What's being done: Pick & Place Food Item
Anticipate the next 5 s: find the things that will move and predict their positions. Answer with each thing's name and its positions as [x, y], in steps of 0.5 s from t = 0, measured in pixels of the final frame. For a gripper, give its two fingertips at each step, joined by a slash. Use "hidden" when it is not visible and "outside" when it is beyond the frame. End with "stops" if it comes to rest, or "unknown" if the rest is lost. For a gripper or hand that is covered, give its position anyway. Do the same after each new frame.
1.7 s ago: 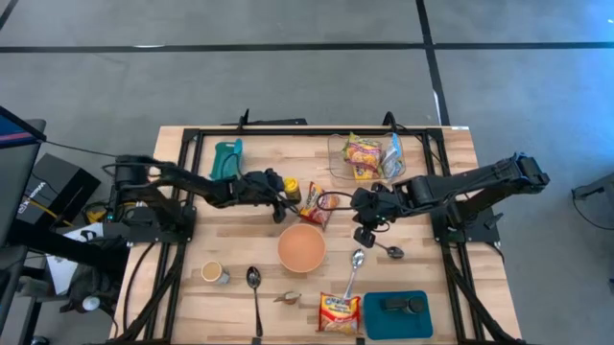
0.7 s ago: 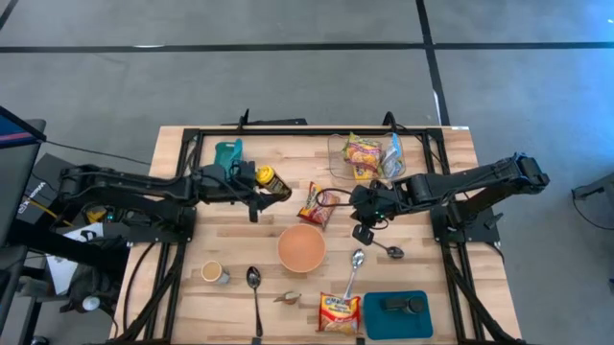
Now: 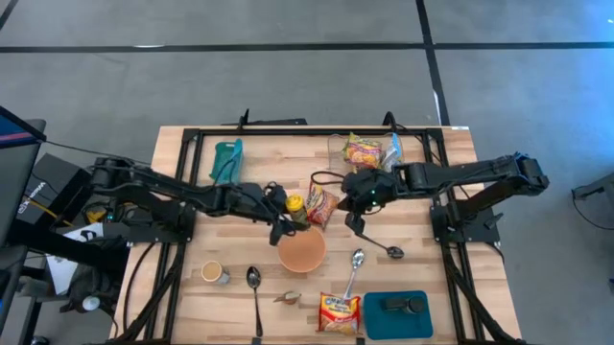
yellow-lidded spice jar: [298, 212] [301, 214] [304, 215] [308, 215] [310, 213] [310, 212] [310, 213] stops
robot's left gripper: [306, 214]/[306, 226] [313, 220]/[313, 232] [313, 220]/[313, 232] [314, 219]/[314, 231] stops
robot's right gripper: [337, 207]/[337, 207] [328, 217]/[328, 217] [328, 220]/[328, 215] [323, 220]/[322, 201] [322, 217]/[322, 198] [313, 218]/[315, 201] [308, 219]/[309, 203] [305, 220]/[307, 203] stops

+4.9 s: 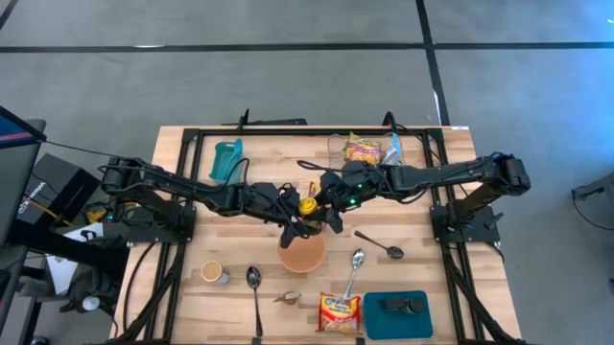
yellow-lidded spice jar: [311, 217] [311, 217] [314, 215] [323, 211] [332, 208] [335, 212] [336, 219] stops
robot's left gripper: [317, 217]/[317, 229] [317, 217]/[317, 229] [316, 219]/[316, 234] [305, 212]/[305, 229] [293, 191]/[294, 207] [273, 172]/[275, 188] [255, 168]/[255, 184] [237, 163]/[241, 178] [238, 167]/[241, 176] [248, 178]/[249, 181] [246, 183]/[246, 184]
robot's right gripper: [305, 218]/[305, 208] [305, 217]/[305, 208] [305, 217]/[305, 207] [313, 214]/[314, 204] [327, 206]/[329, 195] [329, 216]/[330, 204] [330, 223]/[331, 211] stops

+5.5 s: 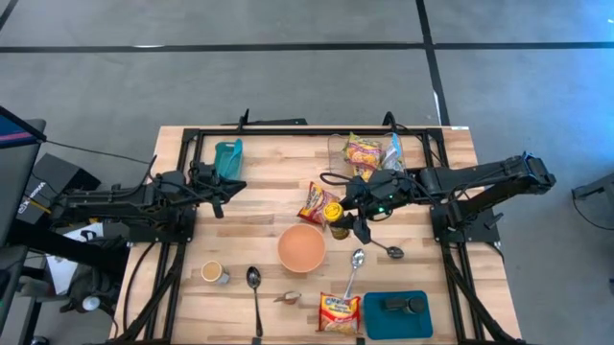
yellow-lidded spice jar: [336, 220] [343, 249] [352, 273] [363, 290] [374, 307] [386, 314] [396, 322] [395, 320] [394, 319] [391, 322] [389, 330]
robot's right gripper: [331, 224]/[331, 212] [332, 235]/[331, 222] [359, 294]/[351, 280] [367, 307]/[360, 291] [373, 315]/[367, 299] [390, 328]/[381, 311] [401, 337]/[390, 320] [399, 333]/[387, 317] [399, 334]/[387, 317] [397, 338]/[386, 322] [394, 343]/[383, 330]

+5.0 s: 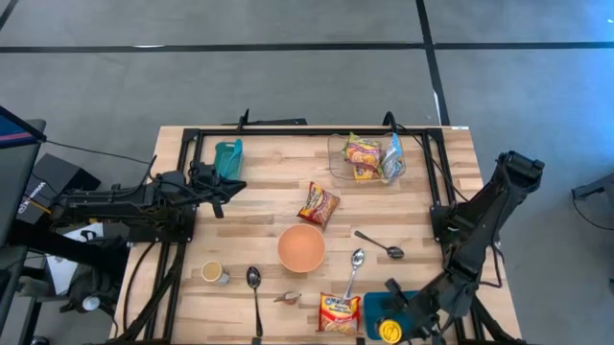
yellow-lidded spice jar: [389, 330] [389, 328] [382, 328] stops
robot's right gripper: [394, 343]/[383, 330] [394, 340]/[383, 326] [385, 342]/[376, 328] [384, 339]/[375, 325] stops

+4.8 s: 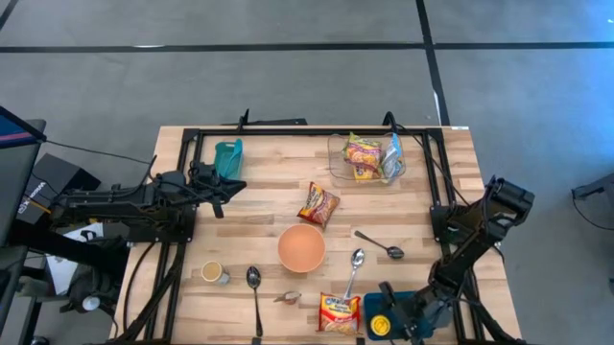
robot's right gripper: [379, 340]/[370, 322] [383, 343]/[373, 325] outside/[371, 321] [383, 343]/[369, 315] [386, 341]/[371, 310] [390, 328]/[375, 294] [383, 310]/[370, 276] [367, 284]/[361, 261] [358, 271]/[356, 256] [359, 271]/[358, 266] [362, 291]/[361, 286]

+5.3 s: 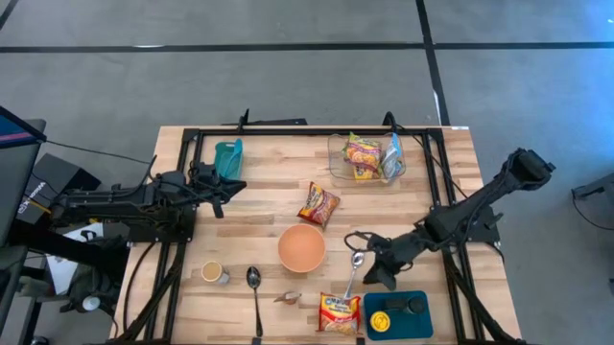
robot's right gripper: [364, 284]/[365, 281] [364, 285]/[365, 282] [355, 299]/[357, 293] [356, 303]/[359, 296] [357, 304]/[360, 297] [353, 308]/[355, 301] [354, 306]/[355, 302] [354, 304]/[354, 303] [352, 305]/[352, 305] [348, 313]/[348, 313] [353, 310]/[353, 310]

